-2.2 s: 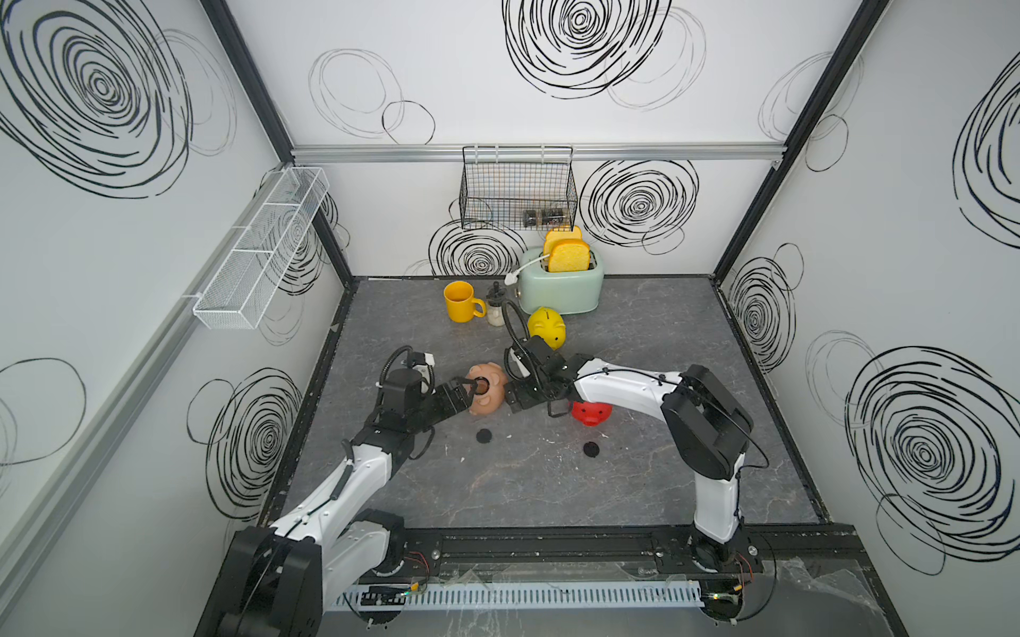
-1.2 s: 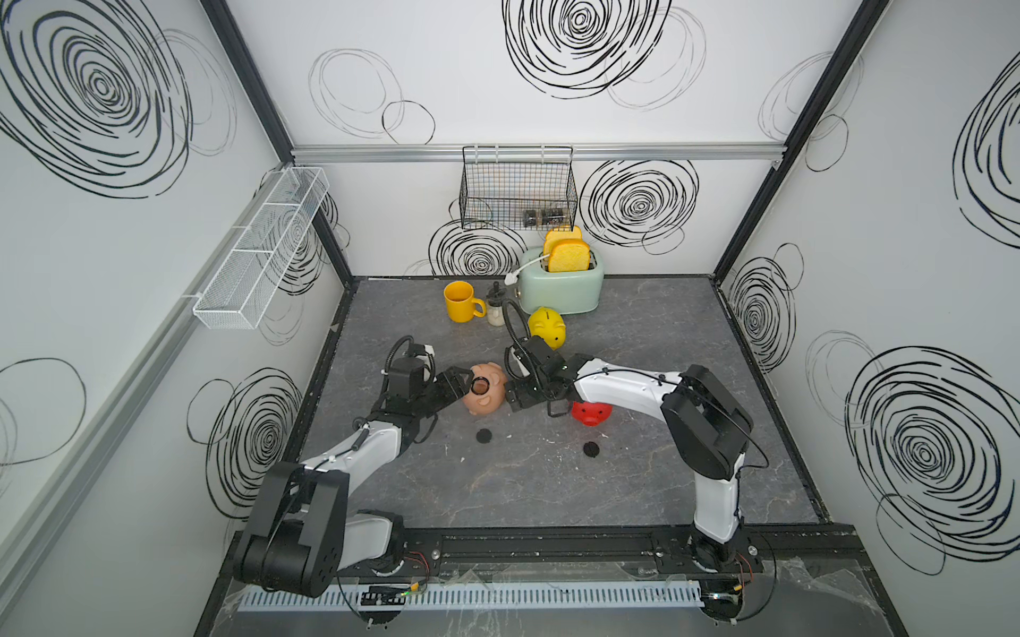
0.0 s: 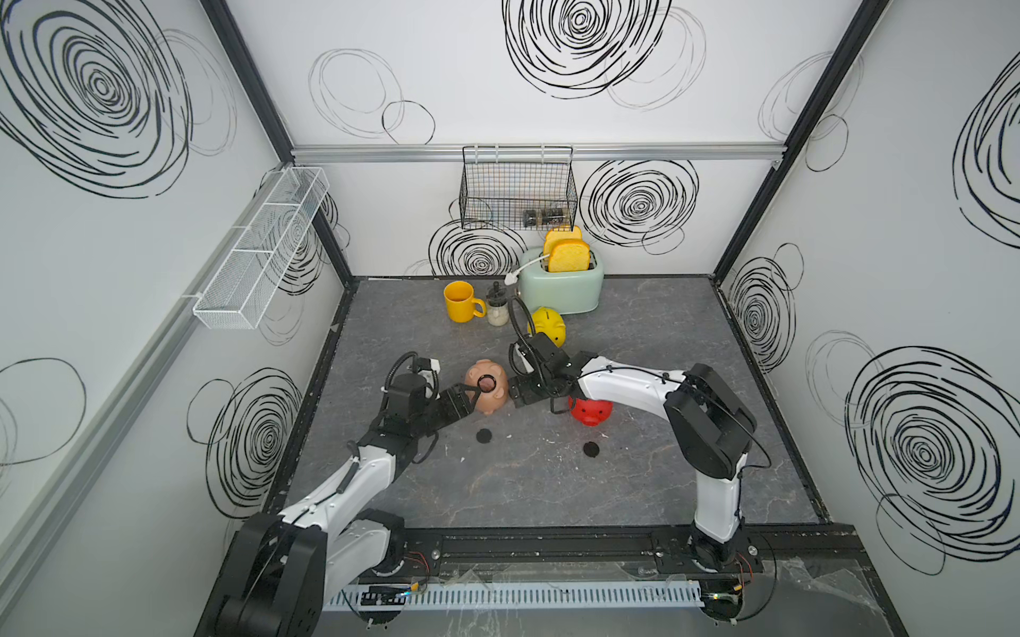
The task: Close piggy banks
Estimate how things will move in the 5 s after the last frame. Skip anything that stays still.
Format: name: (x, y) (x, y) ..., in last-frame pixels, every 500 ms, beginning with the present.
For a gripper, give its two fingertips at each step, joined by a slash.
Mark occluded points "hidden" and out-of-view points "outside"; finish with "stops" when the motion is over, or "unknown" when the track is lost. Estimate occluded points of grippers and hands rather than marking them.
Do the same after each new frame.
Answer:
robot's left gripper: (461, 401)/(479, 391) (441, 369)/(466, 368) (404, 377)/(442, 379) (380, 379)/(420, 375) stops
robot's right gripper: (510, 393)/(540, 383) (507, 376)/(539, 364) (489, 441)/(514, 418) (459, 464)/(483, 441) (462, 458)/(484, 436) (464, 458)/(485, 437) (463, 465)/(484, 444) (486, 517)/(506, 491) (487, 511)/(509, 487) (500, 491)/(512, 479) (508, 488)/(518, 479)

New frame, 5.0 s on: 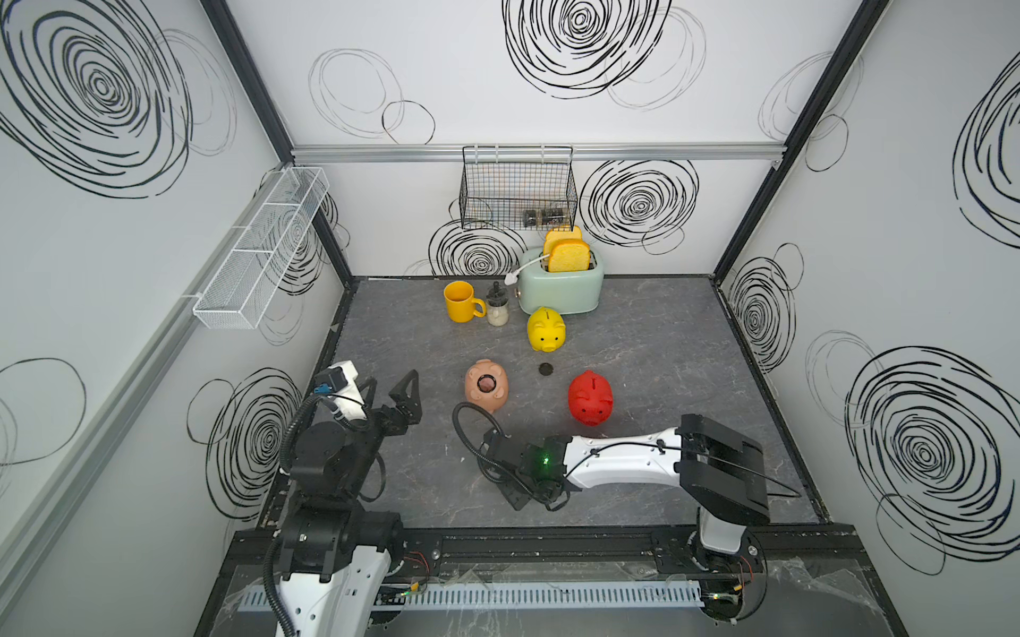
robot's left gripper: (374, 378)/(414, 371) (374, 378)/(414, 371) (374, 378)/(414, 371) (375, 378)/(414, 371) (375, 378)/(414, 371) (375, 378)/(415, 371) (375, 378)/(415, 371) (375, 378)/(415, 371) (376, 378)/(415, 371) (376, 378)/(416, 371) (396, 381)/(435, 375)
robot's right gripper: (508, 488)/(518, 479) (509, 488)/(519, 479) (508, 482)/(518, 472) (508, 485)/(515, 478) (507, 484)/(513, 478) (505, 483)/(510, 477) (505, 485)/(510, 480) (507, 487)/(512, 482) (511, 484)/(512, 483) (518, 481)/(519, 480) (528, 457)/(529, 456)

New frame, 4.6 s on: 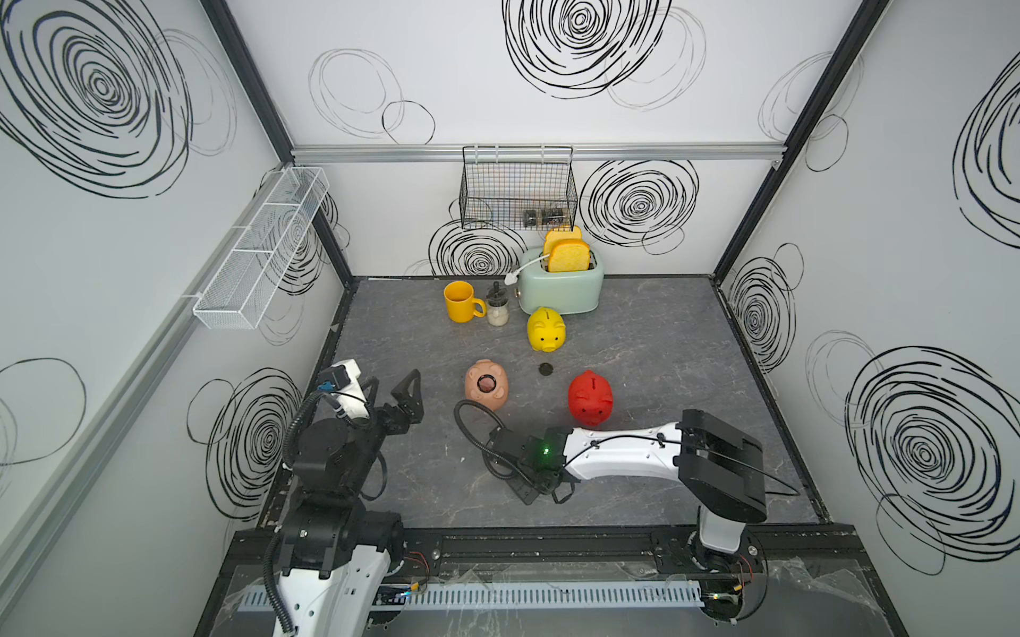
robot's left gripper: (377, 378)/(417, 371) (405, 382)/(442, 376) (425, 376)/(452, 360) (442, 366)/(463, 354) (447, 367)/(466, 356) stops
robot's right gripper: (525, 479)/(525, 478) (530, 445)/(531, 445) (514, 375)/(514, 374) (493, 375)/(494, 374) (482, 375)/(482, 374) (481, 378)/(481, 377) (484, 382)/(484, 381) stops

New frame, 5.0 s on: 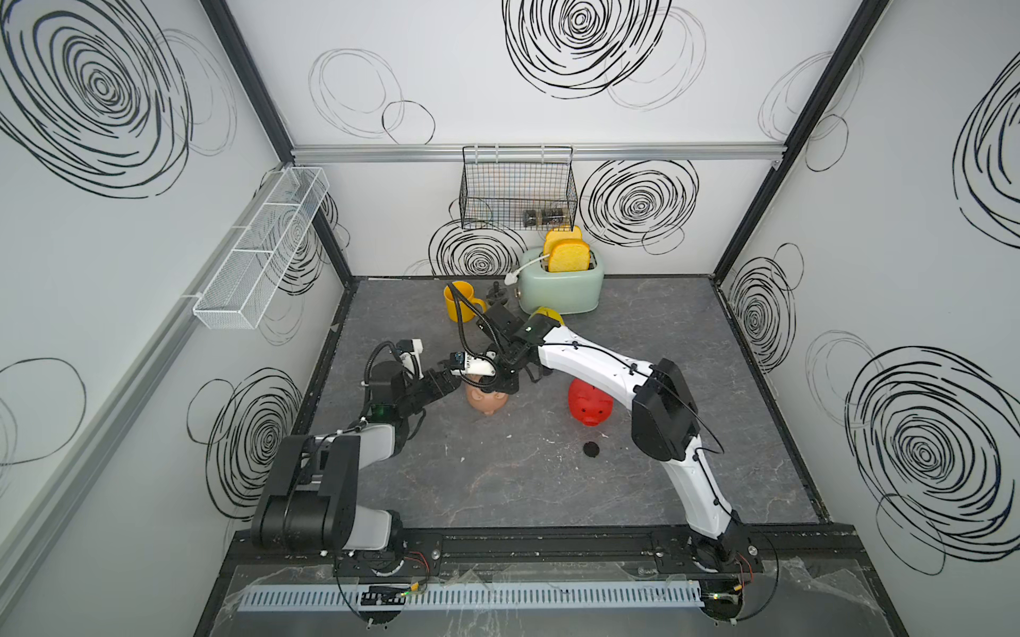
robot's left gripper: (449, 374)/(469, 363) (459, 381)/(479, 370) (466, 375)/(485, 367) (469, 373)/(488, 366) stops

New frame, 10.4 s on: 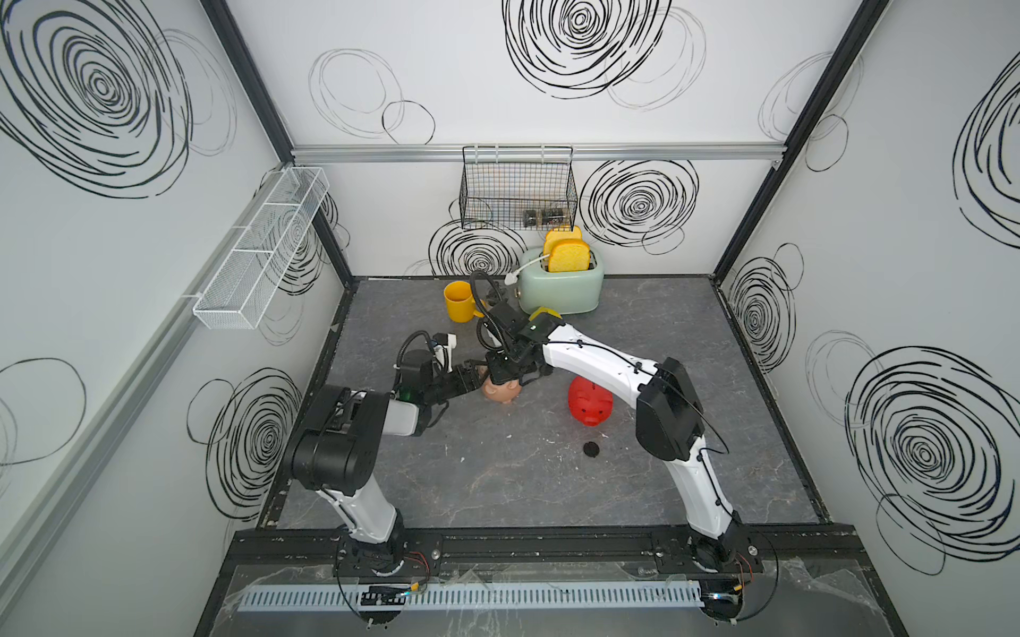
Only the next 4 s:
robot's left gripper: (480, 372)/(494, 367) (477, 378)/(491, 371) (469, 375)/(483, 368) (465, 375)/(478, 367) (463, 375)/(477, 366) (460, 373)/(473, 365) (458, 372)/(471, 363) (451, 368)/(466, 361) (443, 358)/(469, 353)
robot's right gripper: (499, 373)/(500, 372) (496, 369)/(497, 369) (490, 365)/(491, 364) (488, 360)/(489, 359) (485, 359)/(487, 359) (479, 354)/(484, 354) (483, 350)/(490, 349) (510, 349)/(525, 346) (542, 340)/(570, 336)

